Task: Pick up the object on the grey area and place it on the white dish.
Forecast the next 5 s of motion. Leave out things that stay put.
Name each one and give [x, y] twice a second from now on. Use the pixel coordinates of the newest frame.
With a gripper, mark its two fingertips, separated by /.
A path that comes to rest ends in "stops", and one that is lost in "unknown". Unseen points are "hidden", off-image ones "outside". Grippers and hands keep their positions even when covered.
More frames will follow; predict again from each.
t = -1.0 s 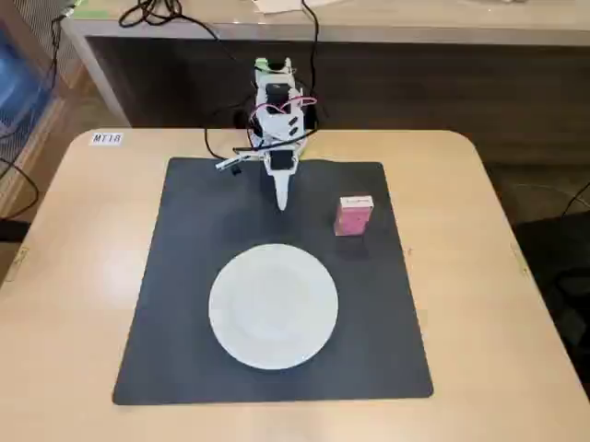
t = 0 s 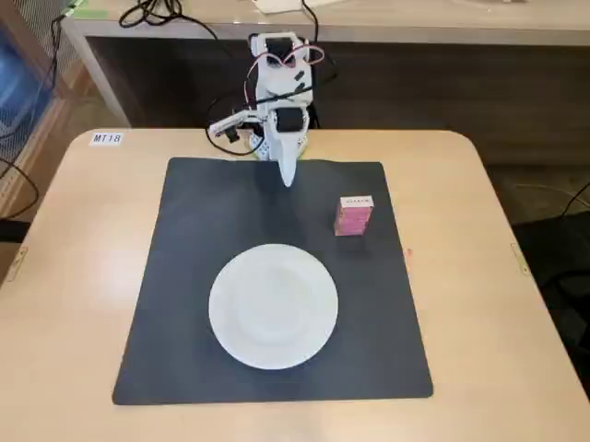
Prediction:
small pink box: [353, 215] [353, 215] [353, 215] [353, 215] [353, 215] [352, 215] [350, 215] [345, 220] [333, 233] [288, 268] [278, 281]
white robot gripper: [288, 186]/[287, 182] [359, 164]/[355, 160] [373, 175]/[370, 172] [378, 194]/[357, 170] [367, 217]/[348, 182] [362, 221]/[347, 193] [356, 225]/[345, 204] [348, 232]/[341, 215] [336, 242]/[331, 227] [289, 279]/[286, 263] [281, 292]/[277, 275]

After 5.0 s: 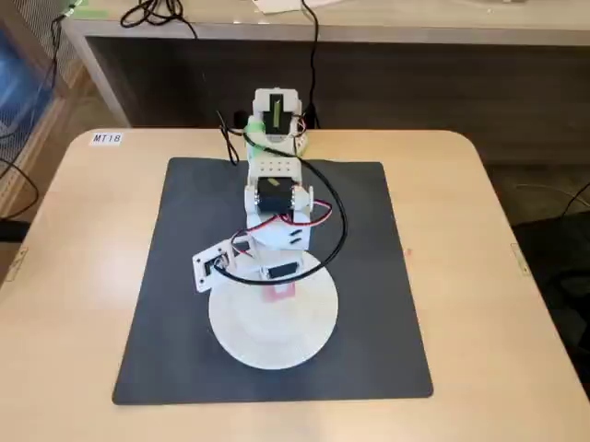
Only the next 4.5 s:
white robot gripper: [281, 292]/[277, 275] [285, 300]/[277, 276] [289, 309]/[276, 274] [286, 283]/[270, 245] [295, 193]/[286, 180] [283, 124]/[281, 122] [275, 175]/[275, 171] [275, 195]/[275, 192] [275, 208]/[275, 204] [275, 210]/[275, 206]

